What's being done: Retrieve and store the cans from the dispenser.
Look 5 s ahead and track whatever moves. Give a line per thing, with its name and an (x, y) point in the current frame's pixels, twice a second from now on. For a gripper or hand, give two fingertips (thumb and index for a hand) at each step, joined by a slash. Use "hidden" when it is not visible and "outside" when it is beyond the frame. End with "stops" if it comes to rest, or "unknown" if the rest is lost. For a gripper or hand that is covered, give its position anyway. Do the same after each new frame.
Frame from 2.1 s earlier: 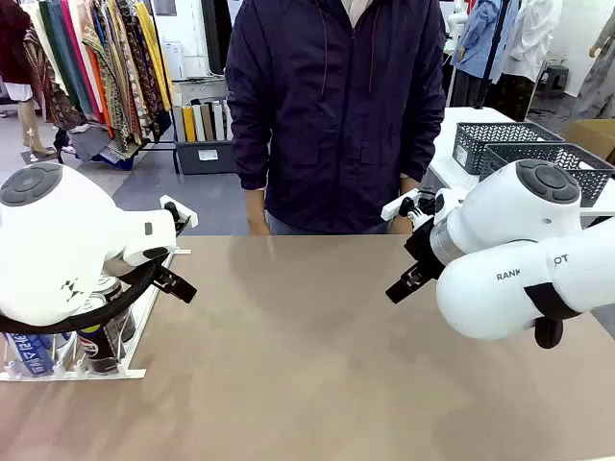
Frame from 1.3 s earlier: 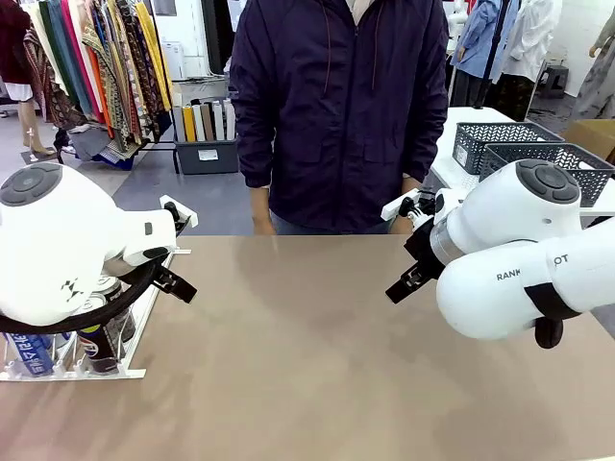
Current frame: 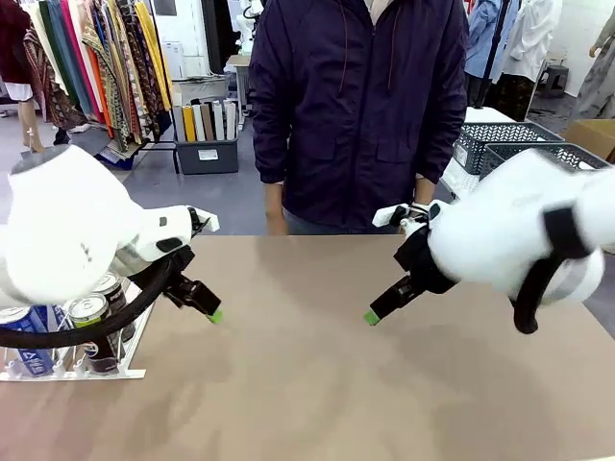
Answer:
dark gray plastic basket: (545, 175) (545, 175) (545, 175) (544, 175) (535, 190) (517, 230) (498, 269) (491, 285) (493, 287) stops
hand on the left: (287, 241)/(281, 253) (358, 236)/(353, 249) (518, 163)/(530, 182) (524, 163)/(543, 177) (513, 172)/(532, 185) (476, 195)/(487, 212) (439, 218)/(441, 239) (388, 230)/(385, 250) (327, 235)/(323, 251) (267, 239)/(260, 252) (255, 240)/(248, 253)
hand on the right: (407, 230)/(414, 244) (424, 229)/(432, 236) (488, 140)/(485, 153) (491, 143)/(492, 150) (492, 156)/(499, 160) (491, 185)/(507, 189) (489, 214)/(516, 218) (464, 228)/(489, 234) (423, 232)/(440, 241) (382, 236)/(391, 247) (373, 237)/(380, 249)
robot's left gripper: (217, 318)/(186, 303) (182, 241)/(168, 265) outside outside outside outside (84, 291)/(30, 296) (86, 290)/(34, 295) (112, 307)/(61, 306) (113, 320)/(61, 322) (115, 323)/(64, 324)
robot's right gripper: (395, 304)/(367, 318) (440, 263)/(432, 236) (582, 254)/(594, 213) outside stops

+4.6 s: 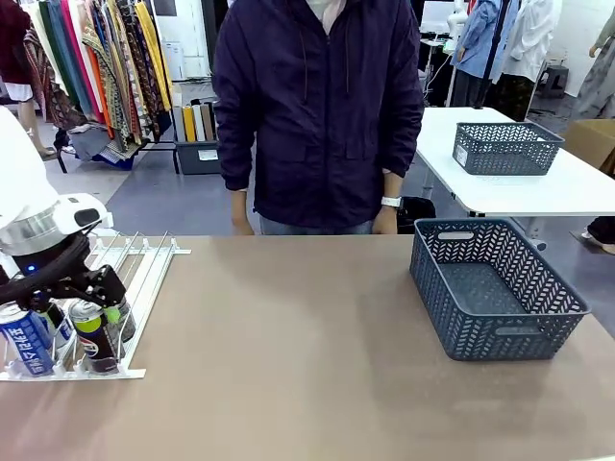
black Pepsi can: (95, 333) (94, 334) (93, 334) (86, 327) (52, 291) (56, 255) (123, 260) (226, 272) (322, 289) (326, 294) (327, 295)
black Pepsi can: (111, 307) (111, 307) (111, 307) (108, 312) (99, 331) stops
hand on the left: (255, 240)/(248, 253) (255, 241)/(248, 253) (255, 241)/(248, 254) (264, 241)/(257, 254) (275, 241)/(268, 254) (284, 241)/(277, 254) (286, 241)/(279, 254) (287, 241)/(280, 253) (283, 240)/(277, 252) (275, 238)/(267, 251) (264, 236)/(254, 249)
hand on the right: (374, 236)/(381, 249) (372, 237)/(380, 249) (371, 237)/(378, 250) (372, 237)/(379, 250) (384, 237)/(390, 250) (397, 237)/(403, 250) (399, 237)/(405, 250) (400, 237)/(406, 250) (398, 237)/(404, 250) (395, 238)/(401, 250) (393, 238)/(399, 251)
robot's left gripper: (113, 322)/(62, 324) (115, 322)/(65, 323) (111, 322)/(78, 322) (111, 322)/(78, 321) (68, 270)/(28, 267) (59, 244)/(18, 242) (78, 251)/(39, 249) (277, 265)/(245, 256) (339, 292)/(314, 279) (344, 295)/(319, 283) (346, 295)/(316, 279)

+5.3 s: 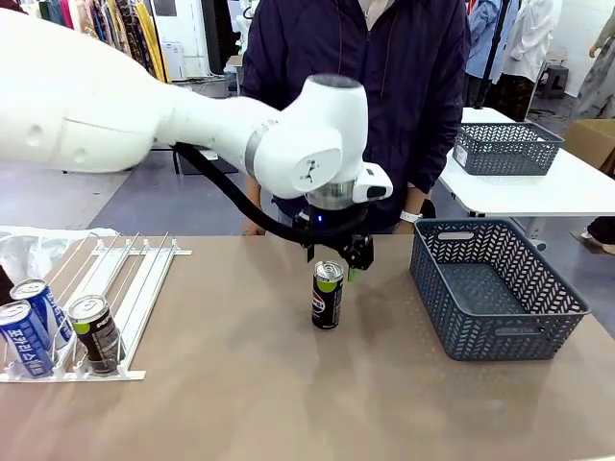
black Pepsi can: (327, 295) (327, 295) (327, 295) (366, 284) (463, 255) (485, 255) stops
hand on the left: (264, 237)/(254, 249) (277, 229)/(270, 236) (330, 233)/(346, 245) (361, 262)/(387, 276) (455, 237)/(484, 243) (480, 228)/(505, 225) (349, 206)/(357, 211) (293, 216)/(292, 226) (263, 236)/(257, 248) (256, 241)/(249, 253) (259, 241)/(252, 254)
hand on the right: (393, 238)/(399, 251) (394, 238)/(400, 251) (393, 236)/(399, 249) (398, 232)/(404, 244) (400, 231)/(407, 241) (398, 230)/(405, 239) (382, 234)/(388, 246) (374, 236)/(381, 249) (369, 237)/(376, 250) (371, 234)/(378, 248) (374, 233)/(381, 247)
robot's left gripper: (351, 282)/(313, 264) (328, 212)/(282, 197) (100, 162)/(74, 190) outside outside outside outside (43, 284)/outside (67, 283)/(15, 280) (100, 285)/(50, 283) (115, 320)/(68, 318)

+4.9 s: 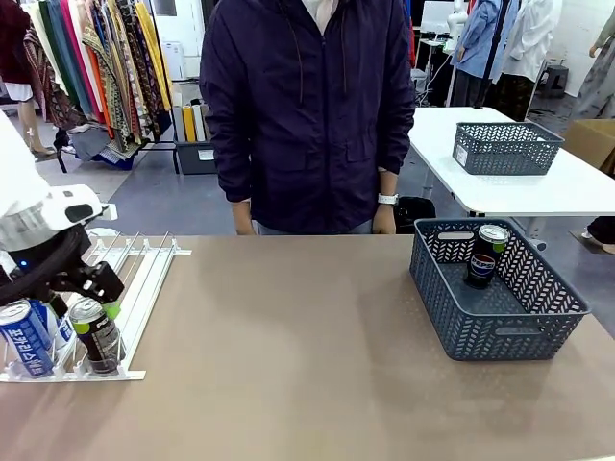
black Pepsi can: (96, 334) (96, 334) (91, 328) (66, 295) (41, 263) (30, 243) (91, 225) (178, 237) (253, 268) (310, 296) (304, 306)
hand on the left: (257, 241)/(250, 254) (268, 241)/(261, 254) (277, 241)/(270, 253) (284, 241)/(277, 253) (292, 240)/(284, 253) (293, 240)/(285, 253) (293, 240)/(285, 253) (292, 240)/(285, 253) (291, 240)/(283, 253) (290, 240)/(282, 253) (286, 240)/(278, 253)
hand on the right: (374, 232)/(381, 246) (379, 236)/(385, 249) (392, 237)/(397, 250) (394, 237)/(400, 249) (396, 236)/(402, 249) (398, 236)/(403, 249) (398, 236)/(404, 249) (397, 236)/(402, 249) stops
robot's left gripper: (113, 315)/(66, 313) (118, 328)/(71, 324) (116, 329)/(81, 326) (111, 326)/(80, 323) (60, 262)/(21, 257) (32, 214)/outside (56, 221)/(15, 219) (276, 224)/(246, 216) (321, 274)/(295, 264) (328, 295)/(302, 284) (319, 309)/(294, 296)

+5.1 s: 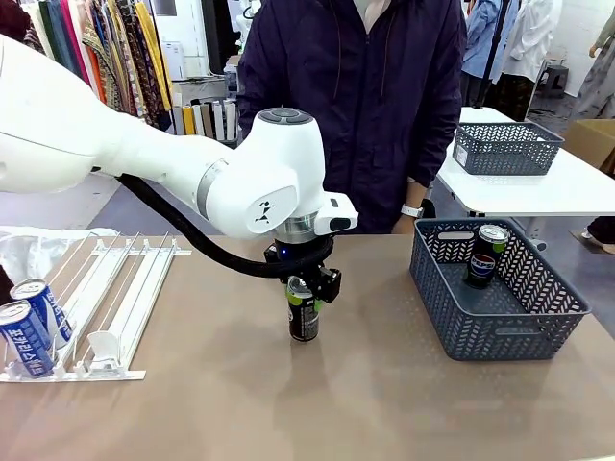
black Pepsi can: (303, 307) (304, 310) (304, 310) (304, 310) (304, 310) (429, 246) (452, 263) stops
hand on the left: (285, 240)/(278, 253) (283, 239)/(275, 252) (289, 251)/(288, 265) (297, 266)/(305, 282) (305, 281)/(322, 300) (415, 214)/(443, 213) (440, 231)/(460, 241) (393, 198)/(393, 214) (393, 204)/(395, 223) (393, 210)/(397, 231) (402, 219)/(405, 243)
hand on the right: (392, 236)/(398, 249) (391, 236)/(397, 249) (392, 235)/(398, 248) (394, 234)/(399, 246) (395, 232)/(401, 245) (399, 228)/(406, 240) (396, 230)/(403, 241) (391, 233)/(399, 245) (429, 225)/(442, 236) (467, 217)/(486, 228) (498, 215)/(520, 225)
robot's left gripper: (319, 309)/(294, 296) (325, 301)/(288, 282) (316, 253)/(271, 242) (131, 164)/(115, 193) outside outside outside outside outside outside (24, 297)/outside

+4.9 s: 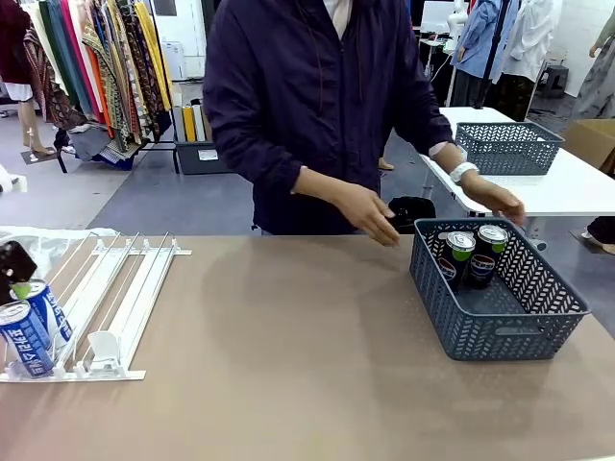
black Pepsi can: (485, 256) (490, 251) (507, 222) (506, 187) (512, 169) stops
black Pepsi can: (454, 263) (461, 258) (494, 230) (514, 194) (528, 175) stops
blue Pocari Sweat can: (25, 338) (25, 338) (25, 338) (25, 338) (24, 339) (13, 319) hidden hidden (3, 231) (98, 252) (217, 279)
blue Pocari Sweat can: (42, 313) (42, 313) (42, 313) (42, 313) (42, 313) (38, 320) (29, 335) stops
dark gray plastic basket: (496, 289) (503, 283) (531, 248) (536, 200) (543, 177) stops
hand on the left: (393, 215)/(399, 238) (439, 228)/(436, 253) (482, 210)/(490, 228) (513, 177)/(529, 191) (534, 163)/(555, 175) (478, 182)/(487, 194) (333, 224)/(328, 236) (259, 239)/(251, 251) (248, 241)/(241, 253) (318, 209)/(317, 221) (406, 170)/(411, 181)
hand on the right: (497, 211)/(521, 221) (505, 220)/(519, 231) (508, 190)/(525, 197) (497, 161)/(509, 162) (498, 147)/(507, 144) (467, 163)/(475, 163) (407, 215)/(415, 222) (367, 235)/(374, 247) (368, 237)/(375, 250) (400, 201)/(404, 211) (438, 155)/(437, 163)
robot's left gripper: (18, 292)/outside (34, 307)/outside (40, 334)/outside (41, 332)/outside (34, 333)/(2, 332) (31, 326)/outside outside outside outside (212, 218)/(186, 211) (324, 287)/(303, 272)

